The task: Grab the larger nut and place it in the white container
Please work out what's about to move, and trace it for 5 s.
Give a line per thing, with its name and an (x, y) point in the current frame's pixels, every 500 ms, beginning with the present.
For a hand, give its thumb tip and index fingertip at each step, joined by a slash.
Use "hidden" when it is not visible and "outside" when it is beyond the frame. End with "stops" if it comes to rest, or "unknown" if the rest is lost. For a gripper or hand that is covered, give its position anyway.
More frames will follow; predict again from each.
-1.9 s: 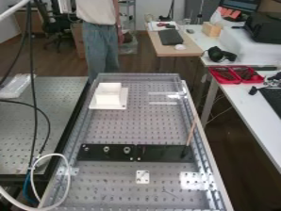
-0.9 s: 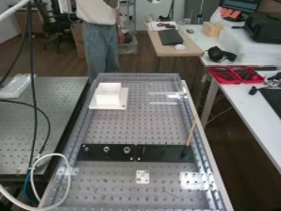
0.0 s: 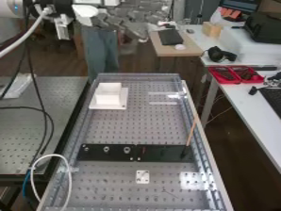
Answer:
five-fingered robot hand: (140, 26)/(166, 10) (122, 66)/(150, 62) (108, 98)/(131, 102) (98, 125)/(116, 133) (97, 135)/(111, 138) (96, 143)/(108, 145) (100, 144)/(110, 145) (102, 145)/(112, 146) stops
human hand in black glove on the left: outside (96, 0)/(104, 0) (94, 8)/(102, 9) (94, 15)/(101, 18) (95, 22)/(101, 24) (96, 27)/(102, 28) (97, 28)/(104, 29) stops

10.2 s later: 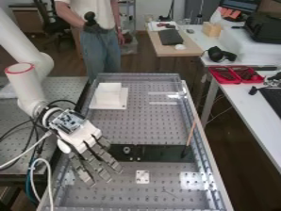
five-fingered robot hand: (102, 147)/(109, 148) (110, 122)/(117, 120) (128, 86)/(139, 79) (121, 86)/(131, 80) (115, 84)/(125, 79) (114, 83)/(124, 79) (113, 83)/(126, 78) (112, 83)/(128, 77) (115, 75)/(135, 68) (120, 64)/(142, 57) (132, 51)/(159, 45)
human hand in black glove on the left: (99, 30)/(105, 31) (104, 13)/(111, 11) (107, 7)/(114, 6) (104, 9)/(111, 8) (102, 11)/(109, 10) (102, 11)/(109, 10) (101, 11)/(108, 10) (100, 12)/(107, 11) outside outside outside
bare human hand on the right: (119, 42)/(122, 46) (119, 42)/(122, 47) (117, 42)/(119, 46) (114, 42)/(116, 46) (113, 41)/(115, 45) (113, 41)/(115, 45) (113, 41)/(115, 45) (113, 41)/(115, 45) (125, 39)/(128, 42) (140, 35)/(145, 37) (156, 36)/(164, 38)

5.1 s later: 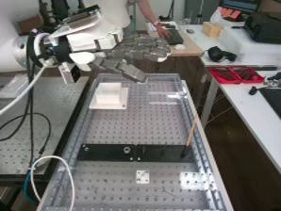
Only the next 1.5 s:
five-fingered robot hand: (135, 48)/(163, 43) (141, 50)/(170, 46) (143, 49)/(172, 47) (142, 44)/(171, 43)

